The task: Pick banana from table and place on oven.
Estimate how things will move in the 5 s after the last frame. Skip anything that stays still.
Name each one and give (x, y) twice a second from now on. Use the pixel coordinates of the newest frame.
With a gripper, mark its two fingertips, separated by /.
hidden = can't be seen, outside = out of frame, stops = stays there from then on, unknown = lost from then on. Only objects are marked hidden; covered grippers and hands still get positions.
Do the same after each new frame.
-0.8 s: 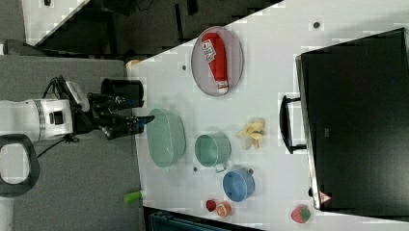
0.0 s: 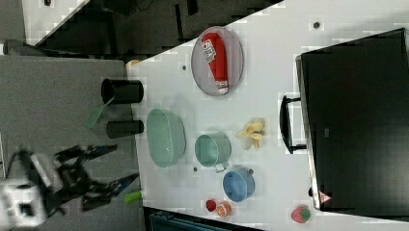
yellow peeled plush banana: (252, 133) (252, 133) (252, 133) (253, 132) (253, 129) (240, 126) (201, 124) (161, 123) (173, 124) (287, 132) (327, 150)
black two-finger gripper: (117, 147)/(139, 175) (190, 140)/(206, 165) (227, 130)/(241, 152) (234, 122)/(249, 139) (241, 124)/(251, 135) (232, 125)/(239, 132) (193, 125)/(201, 133) (155, 124)/(163, 134) (166, 125)/(174, 136) (279, 132)/(287, 142) (316, 150)/(326, 160)

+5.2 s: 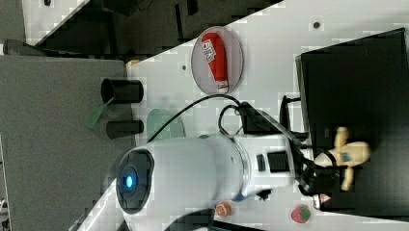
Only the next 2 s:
yellow peeled plush banana: (343, 157) (343, 147) stops
black two-finger gripper: (331, 157)/(341, 168) (256, 128)/(283, 147) (197, 129)/(224, 152) (144, 141)/(165, 168) (108, 149)/(125, 178)

